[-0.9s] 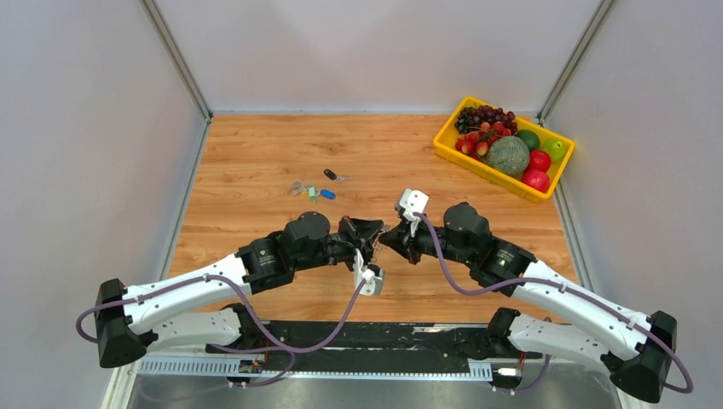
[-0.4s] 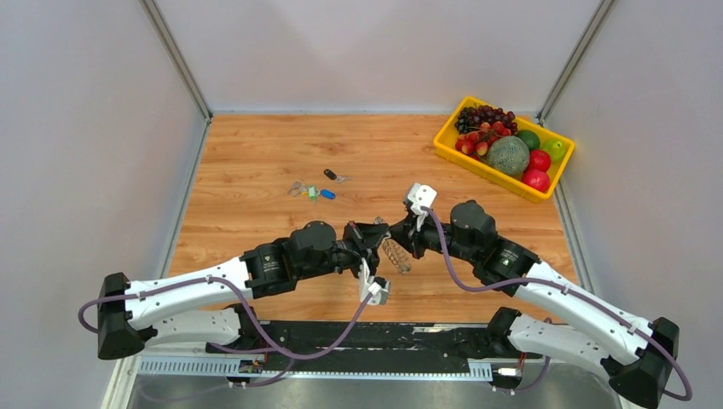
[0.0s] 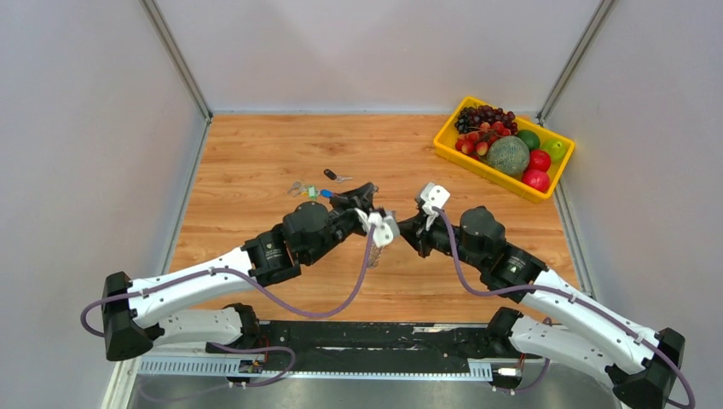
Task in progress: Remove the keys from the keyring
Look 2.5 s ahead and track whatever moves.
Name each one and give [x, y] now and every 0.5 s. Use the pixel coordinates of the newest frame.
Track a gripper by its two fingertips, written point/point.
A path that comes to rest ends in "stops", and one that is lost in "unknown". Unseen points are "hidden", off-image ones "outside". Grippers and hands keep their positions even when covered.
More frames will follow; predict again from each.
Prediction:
large metal keyring with small loops: [378, 241] [414, 206] [429, 195] [438, 188] stops
black-headed key: [374, 189] hidden hidden hidden [323, 190] [323, 190]
green-tagged key: [312, 193] hidden hidden [308, 192] [298, 187] [293, 185]
blue-tagged key: [327, 193] hidden hidden [323, 193] [310, 191] [304, 190]
robot's left gripper: [372, 186]/[372, 186] [348, 153]/[348, 153] [336, 170]/[336, 170] [326, 188]/[326, 188] [302, 185]/[329, 174] [242, 158]/[272, 145]
robot's right gripper: [394, 226]/[394, 226] [428, 197]/[428, 197] [434, 171]/[463, 173] [447, 164]/[478, 167] [451, 164]/[482, 168] [499, 151]/[534, 155]

